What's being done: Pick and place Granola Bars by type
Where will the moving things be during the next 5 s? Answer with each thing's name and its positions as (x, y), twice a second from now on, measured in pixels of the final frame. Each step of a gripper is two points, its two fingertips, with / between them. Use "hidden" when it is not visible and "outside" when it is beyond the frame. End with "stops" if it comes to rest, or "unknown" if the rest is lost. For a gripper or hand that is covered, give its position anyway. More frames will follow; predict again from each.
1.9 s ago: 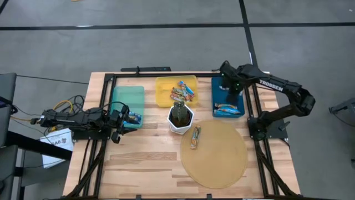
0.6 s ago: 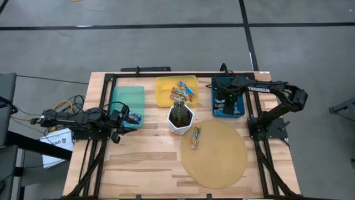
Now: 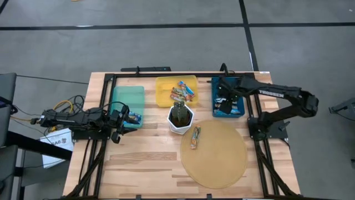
robot's right gripper: (225, 104)/(228, 97) (218, 113)/(216, 106) (214, 133)/(209, 128) (203, 140)/(197, 136) (195, 141)/(190, 138) (198, 140)/(193, 137) (200, 140)/(195, 137) (199, 137)/(195, 134) (200, 137)/(198, 132) (199, 139)/(198, 131) (197, 140)/(196, 132)

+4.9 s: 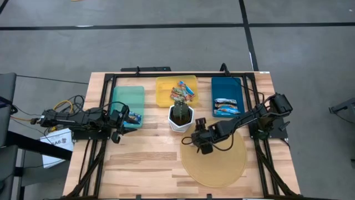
orange granola bar: hidden hidden hidden hidden hidden (216, 133) (214, 122) (212, 99) (216, 91) (222, 93) (228, 95)
robot's right gripper: (197, 140)/(195, 131) (197, 141)/(196, 135) (197, 140)/(196, 137) (198, 137)/(198, 137) (208, 135)/(208, 134) (218, 136)/(218, 135) (216, 126)/(216, 126) (211, 98)/(211, 98) (216, 87)/(216, 87) (222, 95)/(223, 95) (233, 97)/(233, 96)

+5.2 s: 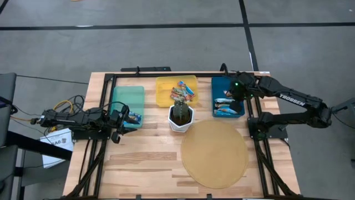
orange granola bar: (230, 94) (228, 99) (226, 104) stops
robot's right gripper: (233, 96)/(234, 96) (230, 100)/(231, 100) (226, 106)/(227, 106) (225, 109)/(227, 104) (226, 109)/(229, 103) (221, 106)/(224, 99) (228, 113)/(228, 106) (244, 119)/(241, 111) (245, 135)/(238, 127) (245, 140)/(238, 132) (239, 137)/(232, 129)

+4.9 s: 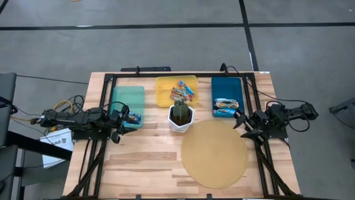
robot's right gripper: (240, 136)/(233, 129) (228, 135)/(225, 128) stops

